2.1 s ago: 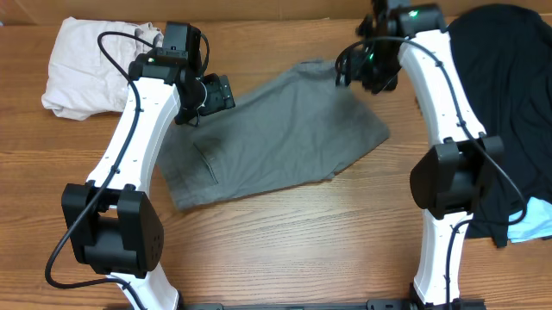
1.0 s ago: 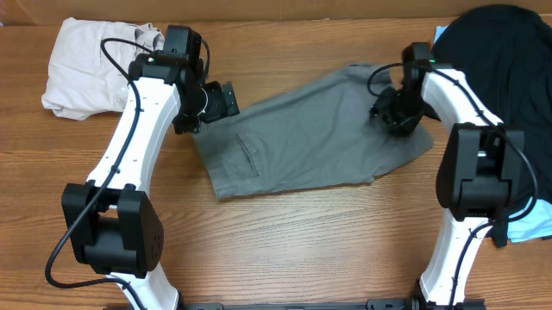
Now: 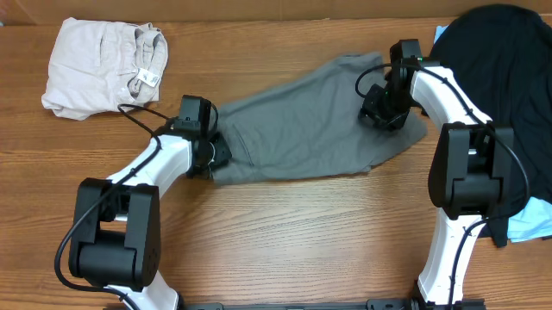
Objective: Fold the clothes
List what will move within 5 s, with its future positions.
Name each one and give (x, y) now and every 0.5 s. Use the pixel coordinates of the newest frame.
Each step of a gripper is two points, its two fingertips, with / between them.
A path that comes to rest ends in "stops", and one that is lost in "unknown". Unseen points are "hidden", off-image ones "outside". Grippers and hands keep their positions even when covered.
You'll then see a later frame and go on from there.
grey shorts: (321, 129) (311, 122) (308, 121) (308, 121) (307, 121) (284, 131) (269, 134) (268, 131) (284, 129) (294, 132) (297, 134)
robot's left gripper: (216, 161)/(222, 158) (189, 137)/(206, 134) (195, 148)/(215, 143) (191, 147)/(218, 139) (200, 133)/(203, 132) (182, 149)/(182, 148) (167, 96)/(167, 96) (208, 80)/(208, 80) (272, 72)/(272, 72) (315, 107)/(316, 107) (328, 123)/(350, 120)
robot's right gripper: (360, 117)/(375, 125) (364, 96)/(386, 104) (363, 81)/(390, 81) (359, 82)/(386, 82) (367, 91)/(391, 90) (377, 93)/(398, 95) (352, 102)/(352, 102) (336, 127)/(336, 127) (335, 134)/(335, 134) (340, 126)/(340, 126) (386, 67)/(386, 68)

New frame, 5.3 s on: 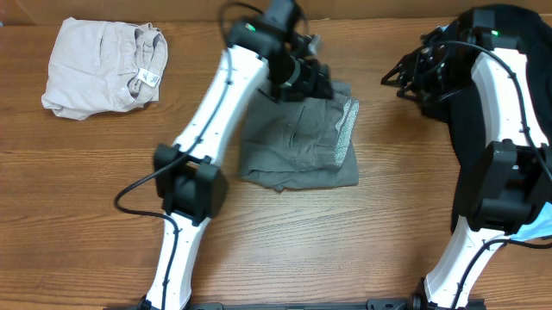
grey shorts: (298, 135) (299, 134) (299, 133) (299, 133) (300, 132) (301, 131) (292, 125) (270, 115) (251, 110) (240, 106) (239, 105)
robot's left gripper: (303, 96)/(330, 93) (240, 84)/(270, 82) (240, 86)/(272, 87) (256, 97)/(288, 101) (322, 127)/(357, 148) (328, 136)/(359, 154) (317, 129)/(345, 150) (266, 121)/(295, 145) (250, 128)/(284, 139) (266, 120)/(300, 124) (265, 127)/(295, 131)
robot's right gripper: (380, 85)/(396, 95) (337, 132)/(357, 136) (352, 164)/(362, 165) (343, 123)/(370, 128) (444, 75)/(472, 97) (436, 74)/(464, 95) (437, 79)/(466, 99) (439, 79)/(469, 98) stops

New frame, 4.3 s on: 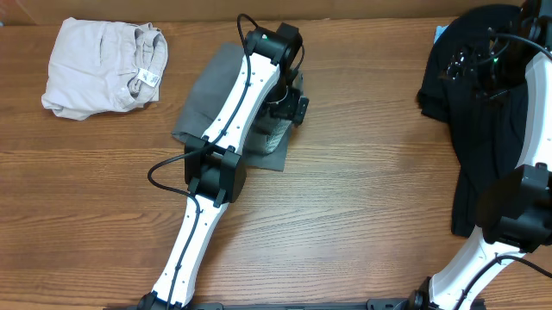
grey shorts: (240, 107) (239, 106) (239, 105) (231, 103) (197, 96) (163, 63) (116, 31) (92, 43) (96, 63) (99, 72) (102, 75)
robot's left gripper: (263, 117)/(299, 124) (267, 126)/(297, 129) (265, 127)/(285, 131) (269, 129)/(270, 129) (214, 101)/(215, 101) (140, 41)/(142, 41) outside (54, 15)/(56, 15) (88, 67)/(106, 64) (131, 75)/(162, 69) (139, 57)/(176, 53)
robot's right gripper: (439, 75)/(469, 95) (439, 74)/(469, 94) (439, 73)/(470, 93) (439, 72)/(471, 93) (439, 72)/(470, 93) (439, 73)/(470, 93) (439, 75)/(470, 95) (438, 75)/(470, 95) (439, 74)/(470, 95) (429, 73)/(461, 92) (427, 72)/(459, 91)

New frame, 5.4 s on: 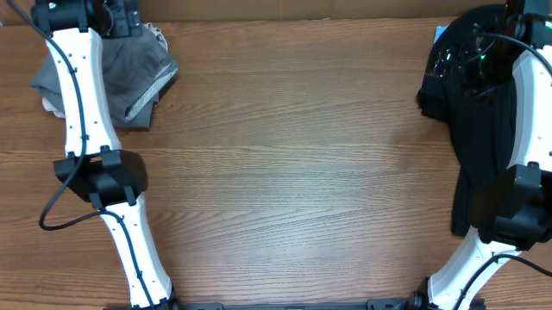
robot's left gripper: (85, 29)/(130, 23) (67, 79)/(100, 58) (61, 104)/(92, 82) (59, 67)/(97, 40) (186, 55)/(230, 46) (203, 56)/(248, 50) (203, 56)/(248, 50) (202, 56)/(247, 50) (202, 56)/(247, 50) stops
robot's right gripper: (427, 72)/(459, 91) (427, 73)/(459, 92) (425, 72)/(460, 91) (419, 63)/(455, 74) (392, 66)/(432, 67) (368, 71)/(406, 81) (370, 50)/(415, 45) (378, 144)/(428, 125) (372, 182)/(415, 167) (370, 186)/(412, 171) (370, 186)/(412, 171)

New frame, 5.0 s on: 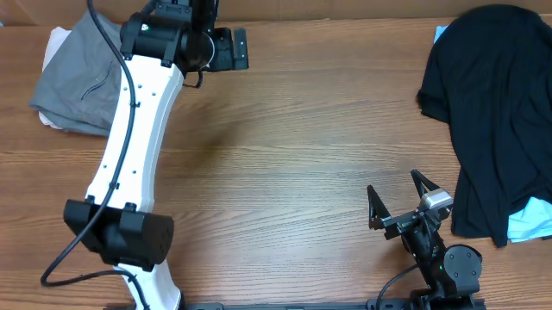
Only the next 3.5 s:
robot's left gripper: (196, 57)/(241, 51) (135, 87)/(181, 90) (144, 167)/(192, 173) (150, 180)/(197, 184) (144, 181)/(192, 183) stops

